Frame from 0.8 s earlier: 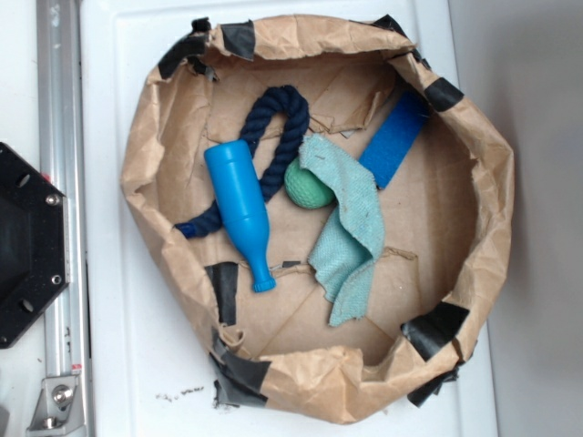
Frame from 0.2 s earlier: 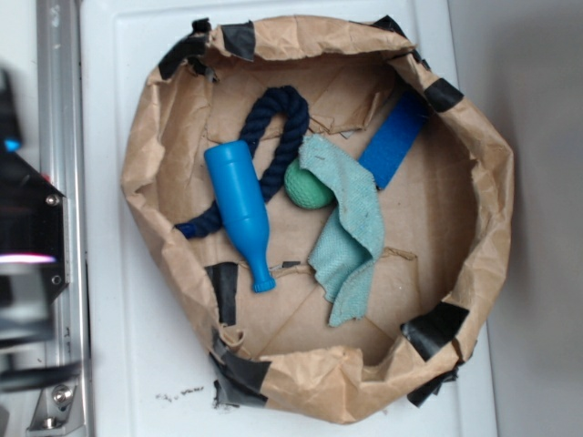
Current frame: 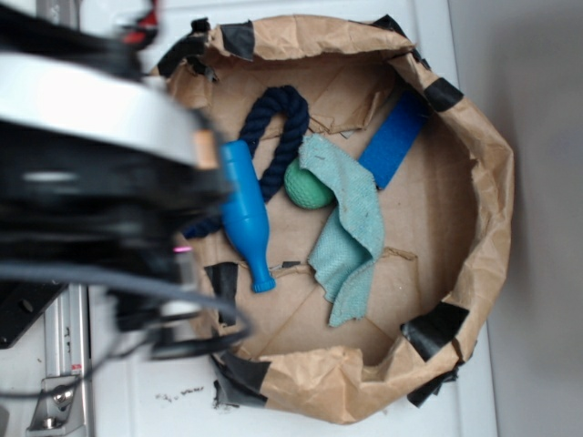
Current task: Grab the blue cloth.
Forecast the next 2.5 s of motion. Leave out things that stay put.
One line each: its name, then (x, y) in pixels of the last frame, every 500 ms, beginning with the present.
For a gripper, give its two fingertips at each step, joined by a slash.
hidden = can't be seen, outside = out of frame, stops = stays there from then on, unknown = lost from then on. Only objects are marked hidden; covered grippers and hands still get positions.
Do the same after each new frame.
robot's right gripper: (160, 160)/(172, 293) (324, 164)/(320, 261) (343, 170)/(337, 251) (344, 187)/(340, 237) (345, 188)/(344, 214) (327, 195)/(327, 227)

